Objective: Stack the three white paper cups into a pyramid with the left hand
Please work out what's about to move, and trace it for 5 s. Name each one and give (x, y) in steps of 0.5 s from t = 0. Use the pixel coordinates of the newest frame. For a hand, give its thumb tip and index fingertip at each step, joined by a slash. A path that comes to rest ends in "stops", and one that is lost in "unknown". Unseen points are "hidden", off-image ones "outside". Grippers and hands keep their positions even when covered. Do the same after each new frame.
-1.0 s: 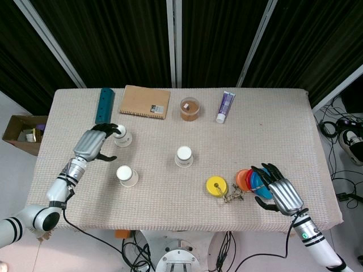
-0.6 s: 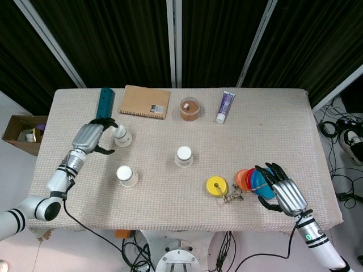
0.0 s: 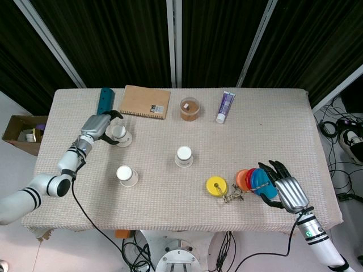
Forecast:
white paper cup: (121, 136) (121, 134) (147, 154) (160, 155) (166, 156) stops
left robot hand: (119, 142)/(123, 118) (120, 138)/(122, 122) (143, 159)/(149, 143) (158, 160)/(164, 144) (163, 162)/(170, 146) (163, 163)/(170, 146) (157, 164)/(167, 143) (136, 169)/(146, 145) (119, 184)/(129, 162) (125, 182)/(134, 165) (127, 177)/(135, 162)
right robot hand: (261, 194)/(259, 163) (264, 192)/(263, 162) (271, 190)/(269, 158) (273, 193)/(272, 161) (275, 194)/(275, 162) (276, 194)/(276, 162) (276, 194)/(276, 161) (274, 193)/(273, 161) stops

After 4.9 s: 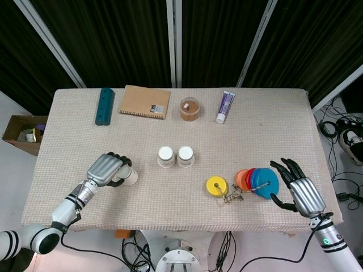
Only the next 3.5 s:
white paper cup: (126, 175) (146, 157) (174, 151) stops
left robot hand: (124, 180)/(131, 165) (142, 164)/(150, 148) (171, 156)/(180, 141) (174, 154)/(183, 139) (173, 154)/(183, 139) (171, 157)/(185, 134) (141, 147)/(150, 118) (88, 163)/(88, 132)
right robot hand: (272, 194)/(271, 162) (272, 194)/(272, 162) (276, 194)/(276, 162) (277, 194)/(278, 162) (278, 194)/(279, 162) (279, 193)/(280, 162) (289, 192)/(290, 162) (298, 189)/(299, 159)

